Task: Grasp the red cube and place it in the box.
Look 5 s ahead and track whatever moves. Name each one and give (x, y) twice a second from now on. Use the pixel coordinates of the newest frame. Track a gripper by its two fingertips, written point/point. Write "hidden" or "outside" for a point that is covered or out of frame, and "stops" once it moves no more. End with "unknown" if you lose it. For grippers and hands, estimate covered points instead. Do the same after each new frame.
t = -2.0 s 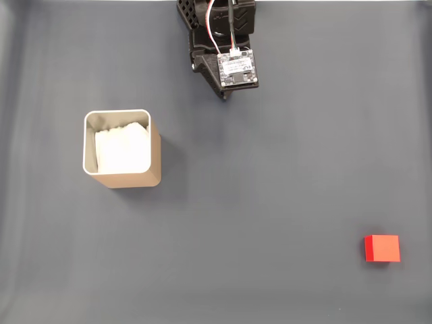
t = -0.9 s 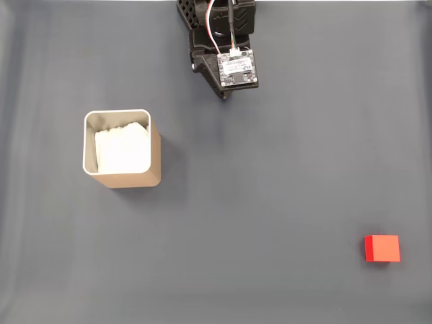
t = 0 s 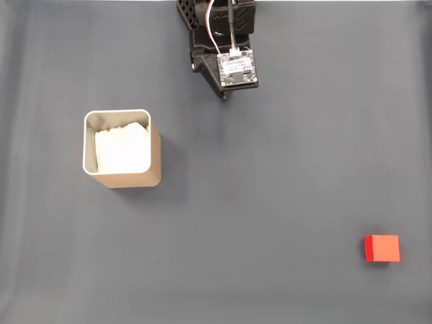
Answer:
black robot gripper: (223, 99)/(226, 99) (223, 99)/(225, 99) (214, 119)/(218, 120) (221, 128)/(227, 129) (262, 128)/(268, 128) (298, 139)/(304, 138) (325, 166)/(333, 164) (342, 202)/(365, 194) (354, 236)/(388, 220) (355, 245)/(388, 229) (355, 255)/(389, 238)

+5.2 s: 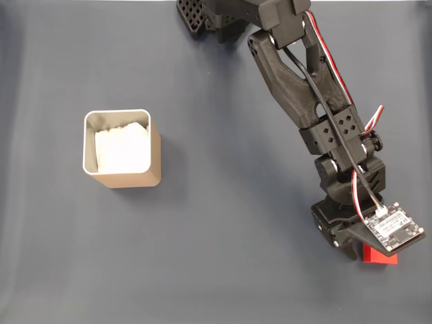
red cube: (380, 250) (380, 258) (379, 266) (379, 267) (379, 267) (380, 268) (380, 268) (379, 261) (376, 233) (356, 189) (290, 169)
black robot gripper: (355, 259)/(389, 242) (357, 261)/(390, 245) (358, 264)/(391, 248) (360, 267)/(392, 251) (362, 269)/(394, 253) (364, 272)/(393, 256) (366, 275)/(392, 259) (365, 269)/(390, 254) (361, 241)/(387, 226) (337, 197)/(369, 183) (272, 175)/(309, 170)

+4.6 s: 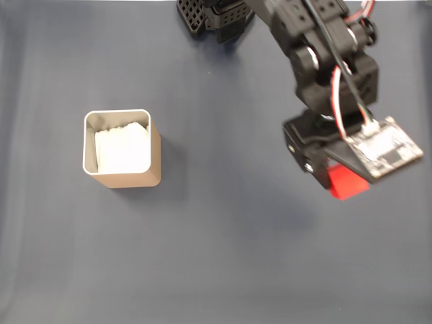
red cube: (347, 180) (275, 167) (195, 173) (147, 155) (129, 136) (109, 135) (96, 134) (102, 129) (99, 130) (115, 142) (127, 151)
black robot gripper: (327, 188)/(360, 175) (258, 172)/(296, 169) (178, 171)/(216, 182) (134, 148)/(168, 168) (117, 126)/(149, 154) (101, 125)/(129, 154) (89, 123)/(115, 153) (95, 118)/(121, 149) (91, 118)/(118, 150) (88, 125)/(124, 157) (86, 131)/(130, 163)

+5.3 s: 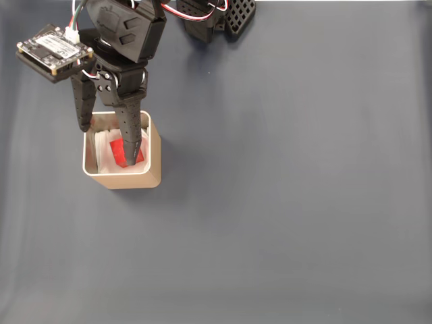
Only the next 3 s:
black robot gripper: (84, 132)/(131, 165) (91, 131)/(118, 153) (136, 126)/(141, 130) (196, 117)/(202, 119) (209, 111)/(214, 112) (210, 104)/(214, 105) (210, 101)/(213, 101)

